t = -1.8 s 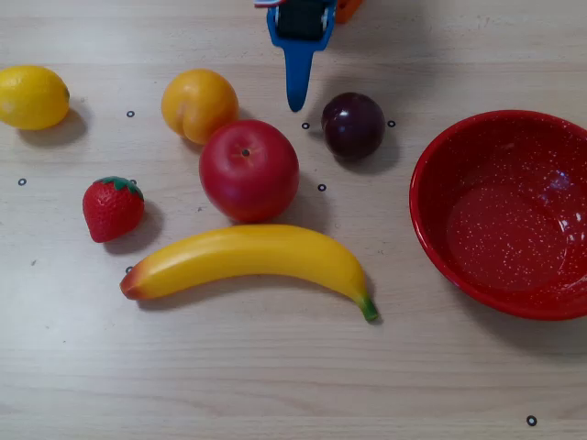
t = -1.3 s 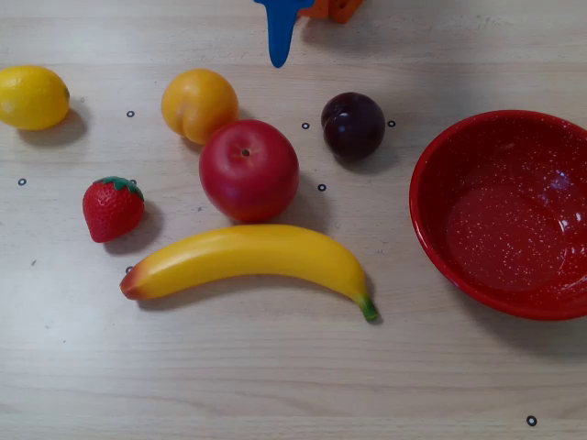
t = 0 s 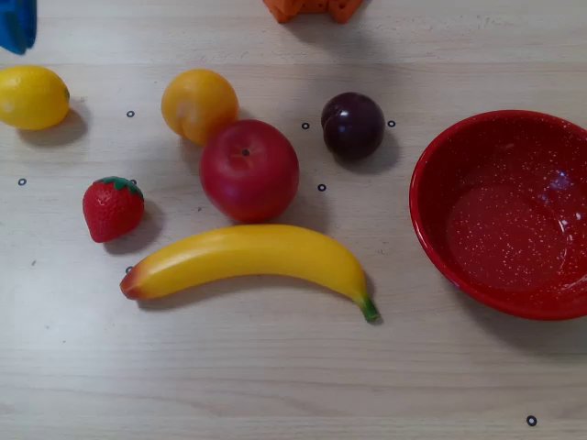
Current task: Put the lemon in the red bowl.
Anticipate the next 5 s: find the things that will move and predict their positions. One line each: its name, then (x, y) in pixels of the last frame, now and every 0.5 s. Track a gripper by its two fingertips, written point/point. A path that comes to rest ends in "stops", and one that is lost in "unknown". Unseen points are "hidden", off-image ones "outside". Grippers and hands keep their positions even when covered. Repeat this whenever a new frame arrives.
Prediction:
blue robot gripper: (19, 52)/(30, 46) (10, 56)/(18, 38) (0, 60)/(6, 29) (0, 113)/(30, 48) (0, 141)/(31, 63) (2, 155)/(37, 78) (6, 167)/(51, 87) (1, 168)/(50, 89) (0, 164)/(41, 90) (0, 160)/(41, 89) (10, 156)/(42, 89)

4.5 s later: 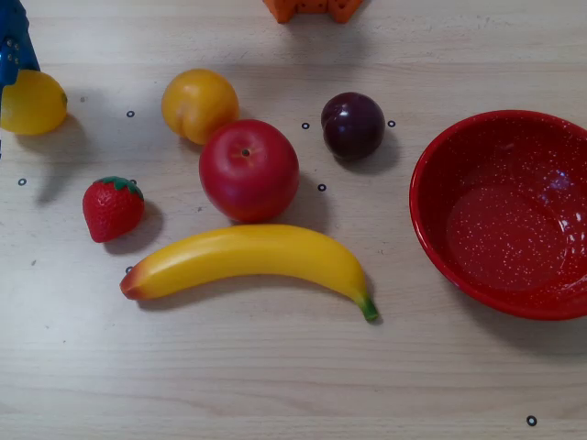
yellow lemon: (29, 102) (28, 102) (30, 96) (50, 62) (98, 0) (262, 4) (466, 37) (526, 149) (533, 215) (529, 190) (518, 207)
blue robot gripper: (0, 160)/(41, 89) (10, 156)/(42, 89) (24, 139)/(44, 81) (40, 101)/(66, 51) (82, 27)/(112, 0) (253, 46)/(265, 0) (489, 82)/(446, 29) (572, 179)/(494, 135) (580, 208)/(504, 181) (520, 162)/(494, 147) (390, 91)/(388, 84)

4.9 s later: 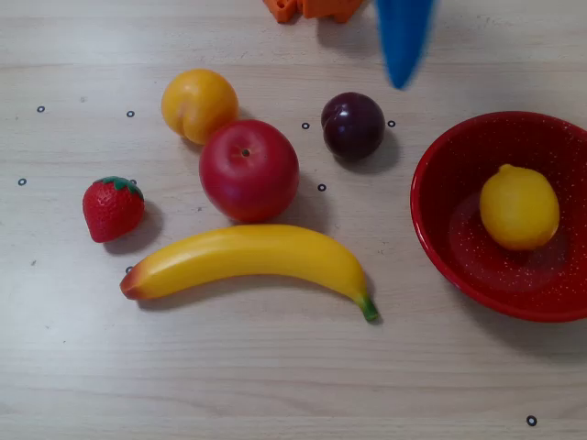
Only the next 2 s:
yellow lemon: (519, 208) (515, 201) (512, 195) (508, 204) (499, 205)
blue robot gripper: (399, 88)/(396, 81) (354, 104)/(353, 97) (310, 120)/(310, 113) stops

